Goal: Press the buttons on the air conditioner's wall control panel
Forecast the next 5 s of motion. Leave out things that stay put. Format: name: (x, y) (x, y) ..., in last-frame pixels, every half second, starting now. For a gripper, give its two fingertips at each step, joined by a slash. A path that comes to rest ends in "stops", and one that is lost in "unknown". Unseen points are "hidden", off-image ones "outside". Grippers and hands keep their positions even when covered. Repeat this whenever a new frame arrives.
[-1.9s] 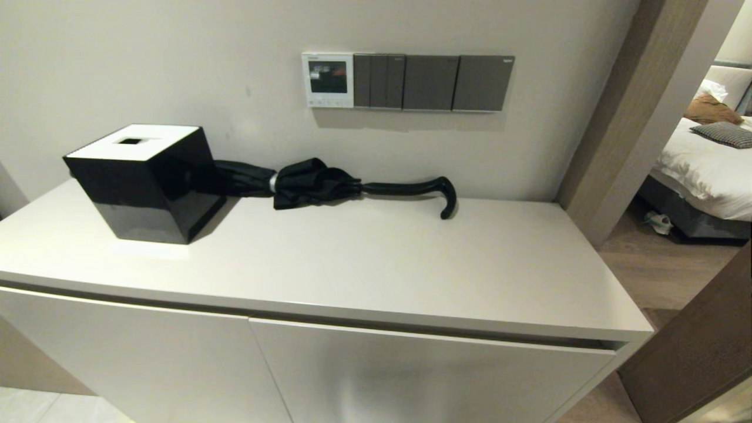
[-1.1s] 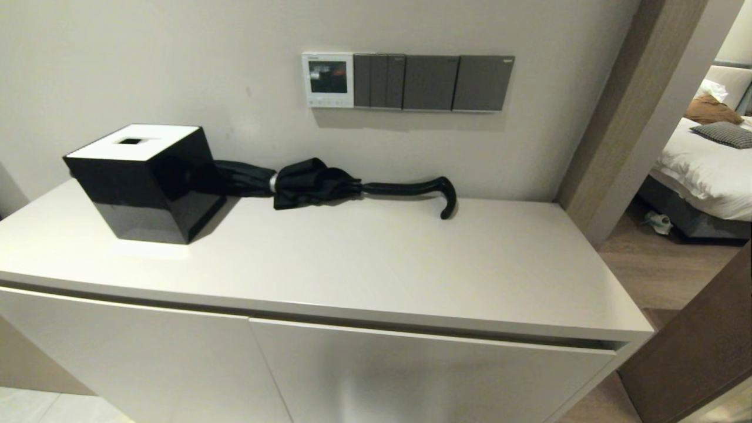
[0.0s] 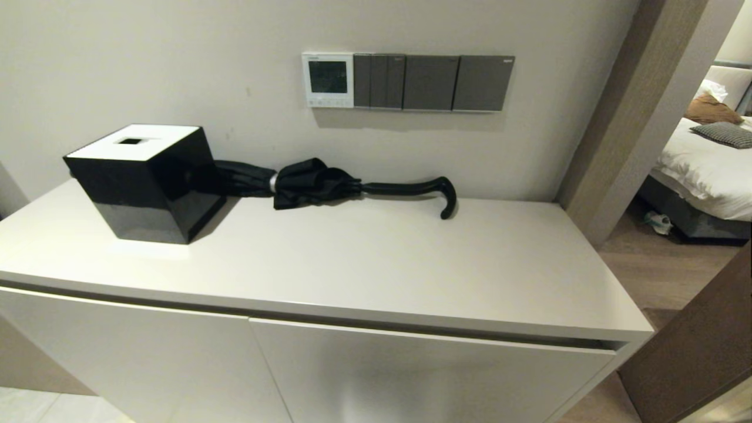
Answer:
robot's left gripper: outside outside (92, 15)/(93, 14) (235, 61)/(236, 61) (284, 88)/(285, 88) (315, 97)/(316, 96) (331, 109)/(332, 109) (335, 116)/(336, 116) (343, 106)/(344, 106) (351, 106)/(353, 106) (357, 114)/(358, 114)

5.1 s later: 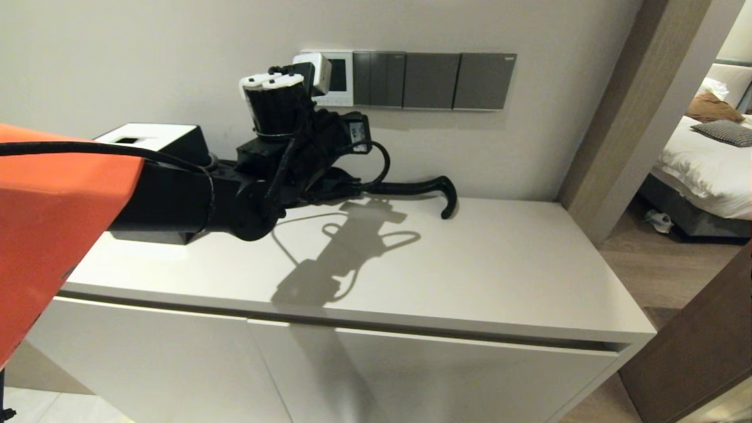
robot's left gripper: (357, 114)/(358, 114) (355, 106)/(356, 106) (352, 105)/(353, 105) (348, 105)/(349, 104) stops

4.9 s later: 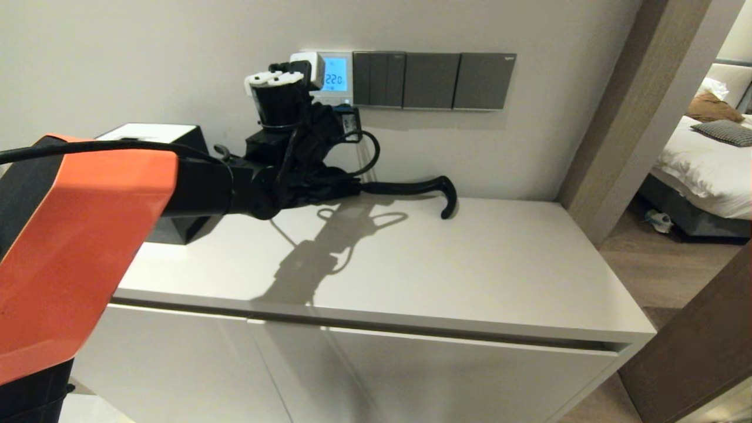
robot's left gripper: (346, 105)/(347, 105) (347, 93)/(348, 93) (327, 88)/(328, 88) (329, 96)/(330, 96) (328, 96)/(329, 96) (326, 96)/(327, 96) (328, 101)/(329, 101) stops

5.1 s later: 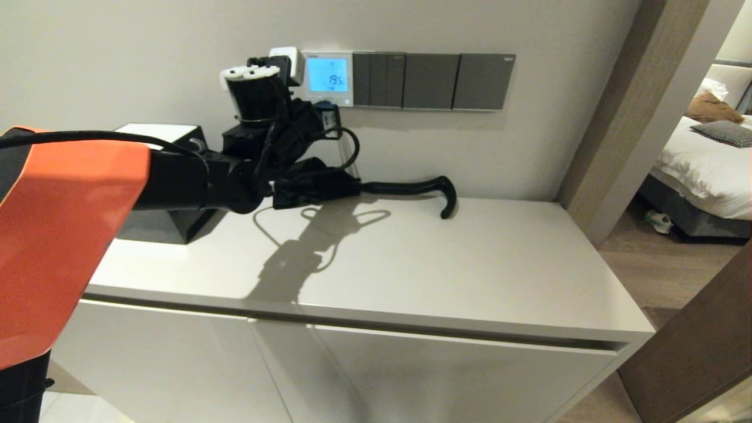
robot's left gripper: (324, 102)/(325, 102) (315, 77)/(316, 77) (274, 39)/(275, 39) (125, 57)/(127, 56) outside outside outside outside outside outside outside

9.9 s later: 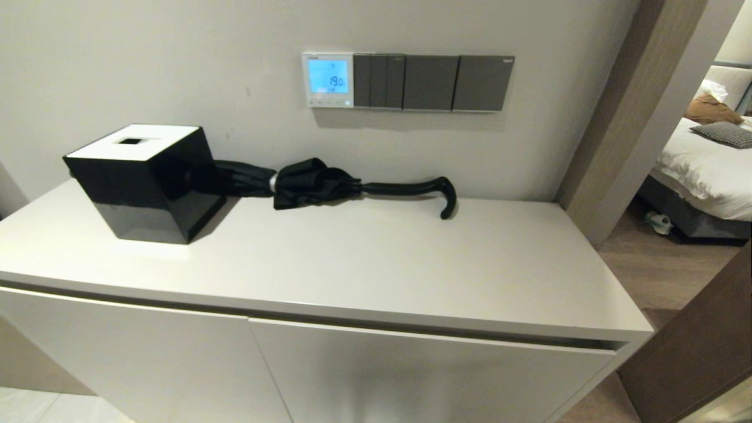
robot's left gripper: outside (86, 84)/(87, 84) (245, 102)/(246, 102) (311, 100)/(312, 100) (329, 103)/(330, 103) (343, 104)/(344, 104) (347, 104)/(348, 104) stops

